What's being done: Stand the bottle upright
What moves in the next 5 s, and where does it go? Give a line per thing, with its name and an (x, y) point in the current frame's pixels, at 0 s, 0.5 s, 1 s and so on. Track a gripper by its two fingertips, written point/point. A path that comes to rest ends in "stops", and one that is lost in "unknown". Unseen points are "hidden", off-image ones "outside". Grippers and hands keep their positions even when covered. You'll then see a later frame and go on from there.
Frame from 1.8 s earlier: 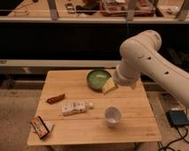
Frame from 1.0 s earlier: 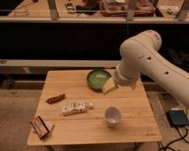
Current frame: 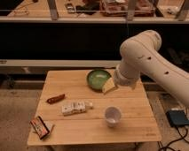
robot's right gripper: (130, 89)/(105, 93) (130, 89)/(105, 93) (132, 88)/(107, 91) (130, 85)/(107, 81) (120, 85)/(100, 78) (120, 85)/(100, 77) (115, 82)/(101, 67) (113, 80)/(102, 62) (108, 82)/(98, 64) (103, 85)/(96, 66) (103, 88)/(96, 69)

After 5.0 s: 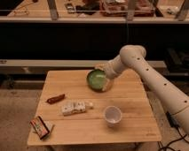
robot's right gripper: (103, 88)/(96, 69) (99, 100)/(94, 82) (97, 106)/(92, 88) (97, 109)/(92, 91) (96, 110)/(92, 92) (93, 111)/(88, 93) (91, 110)/(88, 94) (91, 107)/(89, 99) (92, 112)/(88, 97) stops

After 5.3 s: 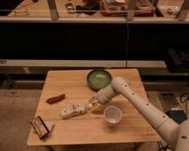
clear plastic bottle with white label: (76, 110) (75, 110) (76, 106) (79, 103) (80, 101) (83, 100) (86, 98) (90, 98) (93, 99) (96, 99) (99, 100)
robot's right gripper: (91, 109)/(88, 100) (90, 105)/(89, 103) (90, 98)/(89, 96) (90, 92)/(88, 90) (89, 90)/(87, 88) (90, 88)/(88, 86) (91, 86)/(89, 84) (94, 86)/(92, 85) (97, 87)/(95, 86) (99, 88)/(97, 86) (102, 88)/(100, 87)

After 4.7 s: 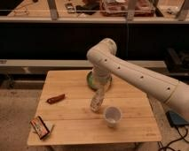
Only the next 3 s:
robot's right gripper: (101, 88)/(99, 86) (102, 89)/(100, 87) (101, 91)/(99, 89) (102, 92)/(100, 90) (100, 94)/(98, 92) (100, 91)/(98, 89) (100, 89)/(98, 88)

